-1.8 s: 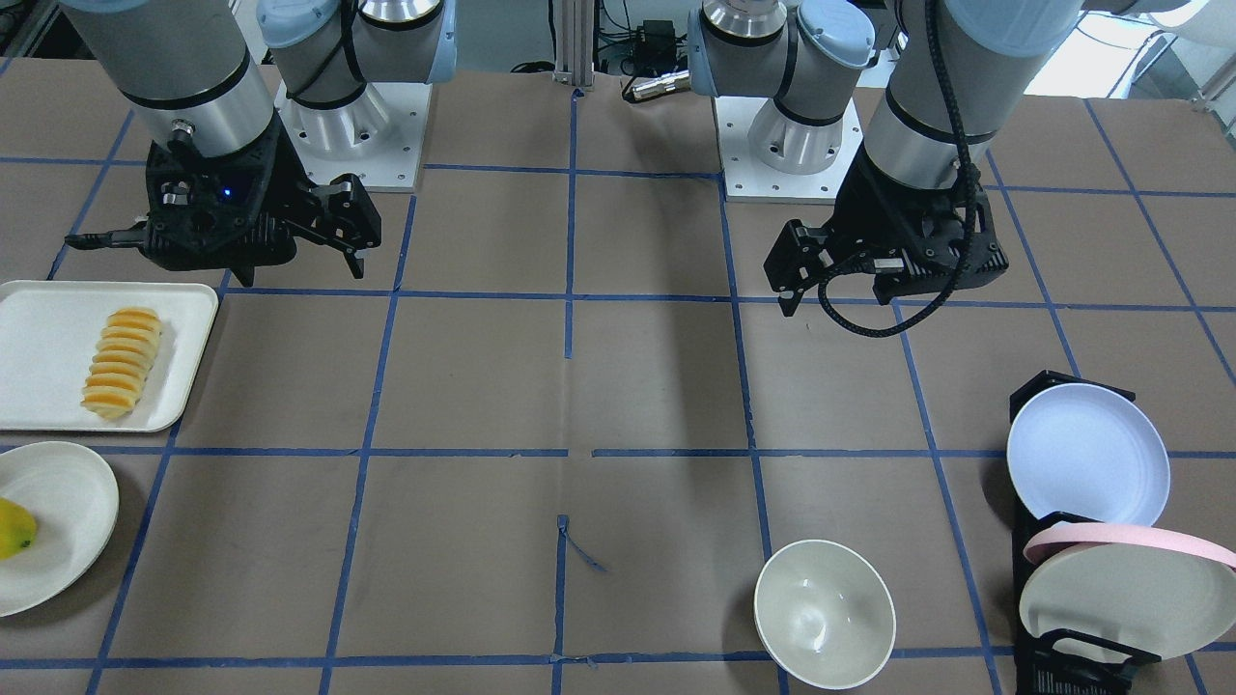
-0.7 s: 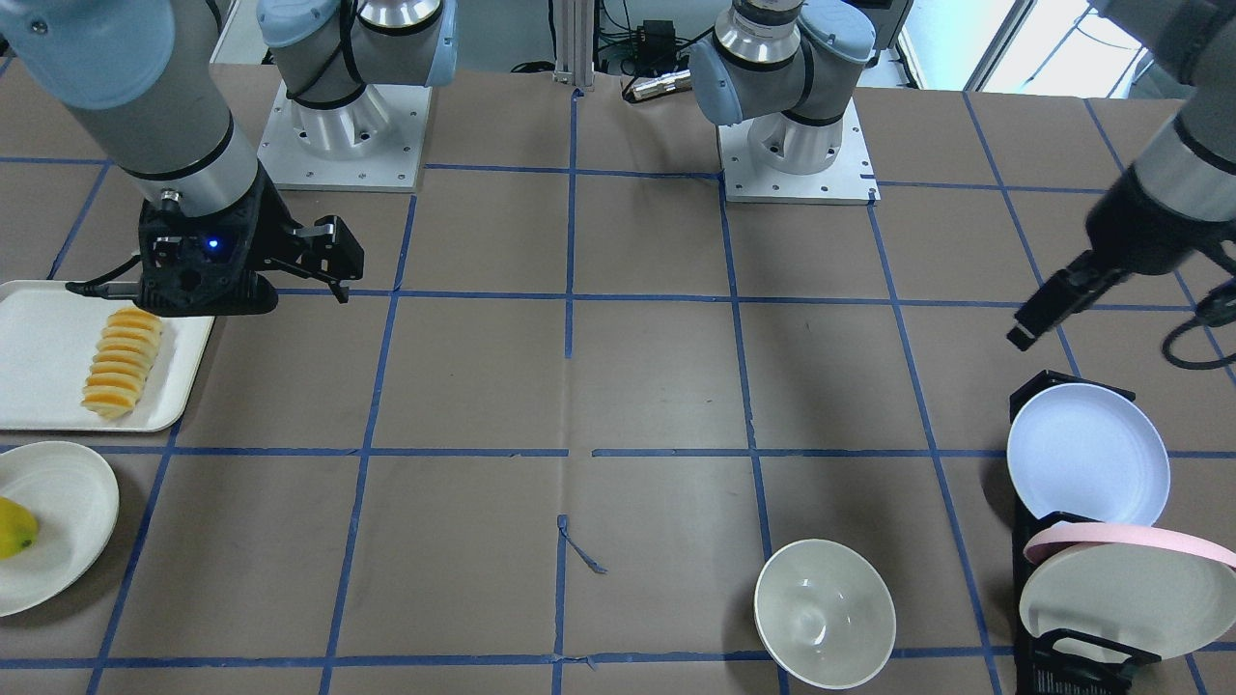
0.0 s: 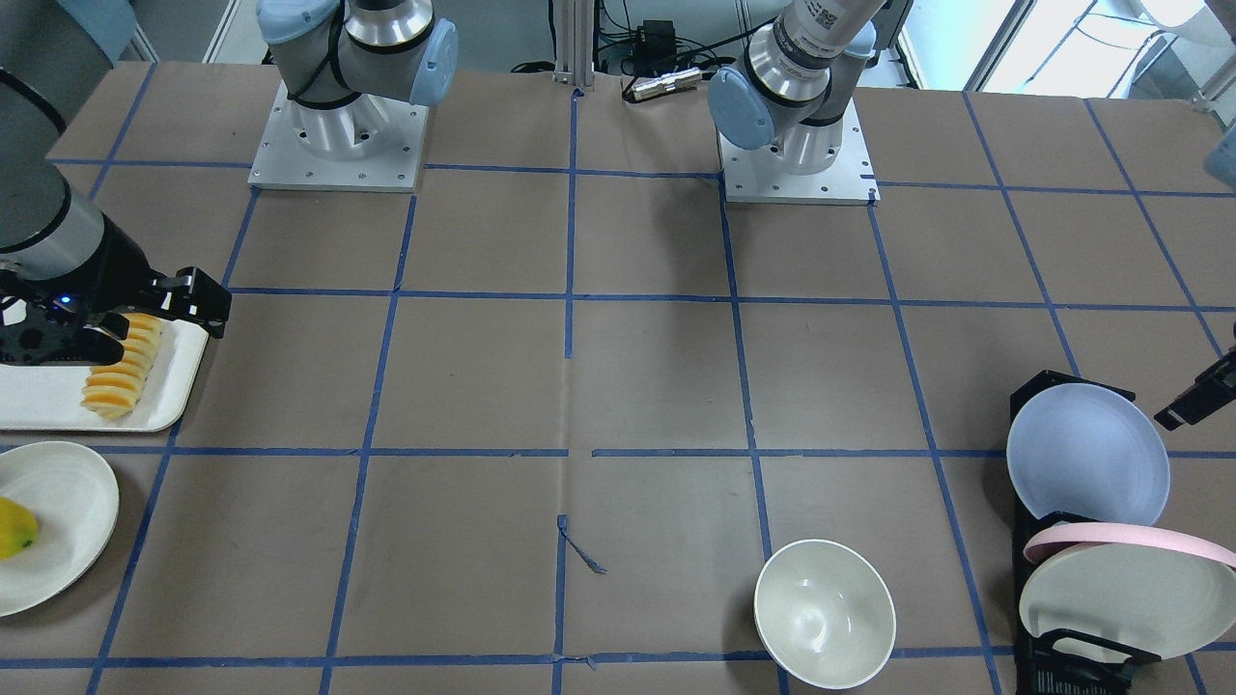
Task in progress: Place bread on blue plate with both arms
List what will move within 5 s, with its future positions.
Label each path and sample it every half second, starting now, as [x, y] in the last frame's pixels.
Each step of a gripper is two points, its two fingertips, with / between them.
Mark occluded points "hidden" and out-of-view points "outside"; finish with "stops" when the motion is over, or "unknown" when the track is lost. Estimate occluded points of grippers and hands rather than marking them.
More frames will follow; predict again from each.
sliced yellow bread loaf: [122, 363] [122, 363] [122, 363] [122, 363] [122, 363] [120, 363] [118, 363] [120, 359] [124, 353] [127, 348] [262, 386]
blue plate: [1087, 456] [1089, 456] [1091, 456] [1085, 432] [1077, 403] [939, 411] [786, 425] [696, 438] [631, 450] [566, 463] [564, 463]
robot's left gripper: [1204, 386]/[1162, 424] [1171, 408]/[1139, 439] [1141, 422]/[1132, 431] [1141, 414]/[1141, 414] [1136, 366]/[1136, 366] [1051, 337]/[1051, 337] [882, 381]/[882, 381] [732, 438]/[732, 438] [658, 456]/[658, 456] [669, 465]/[628, 457] [743, 399]/[669, 393]
robot's right gripper: [218, 331]/[129, 332] [144, 336]/[60, 339] [127, 336]/[46, 341] [145, 339]/[72, 345] [150, 361]/[79, 368] [155, 368]/[85, 376] [145, 378]/[88, 384] [105, 381]/[81, 383] [90, 375]/[71, 376] [126, 369]/[114, 369] [227, 386]/[215, 387]

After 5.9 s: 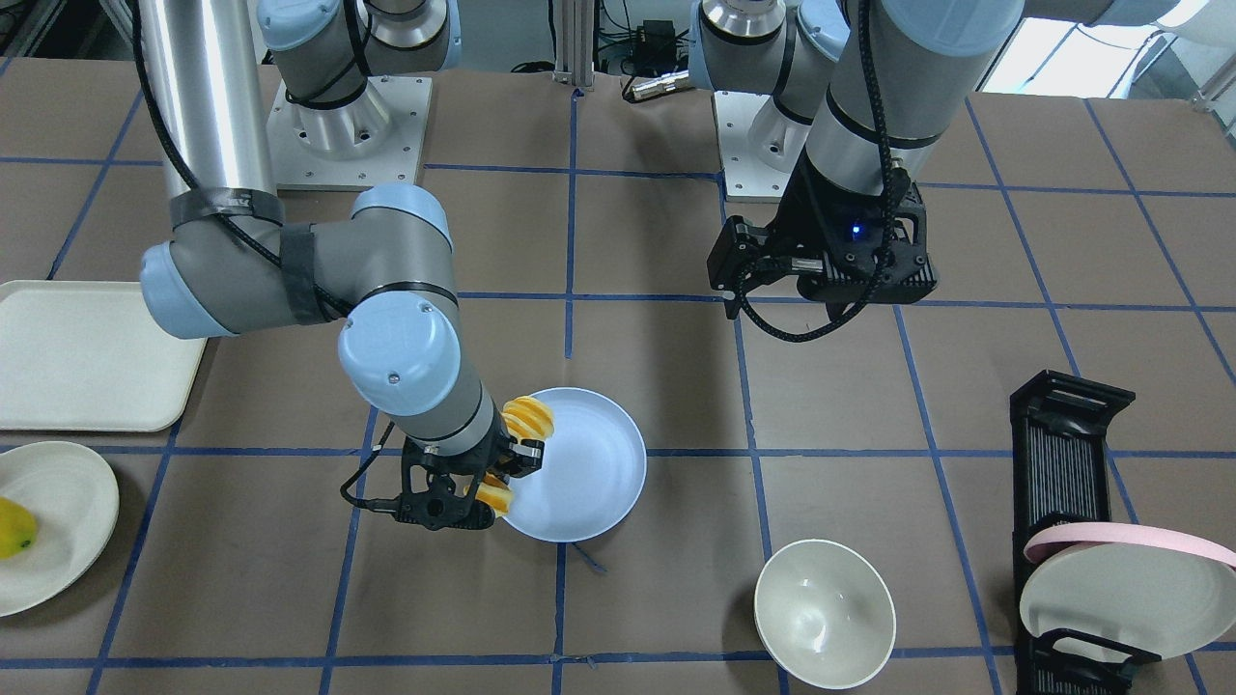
sliced yellow bread loaf: [508, 458] [543, 452] stops
robot's right gripper: [503, 473]/[492, 472] [542, 465]/[529, 464] [569, 466]/[512, 461] [540, 478]/[465, 469] [398, 389]/[303, 385] [309, 264]/[201, 270] [325, 273]/[223, 278] [322, 287]/[219, 291] [323, 298]/[220, 302] stops

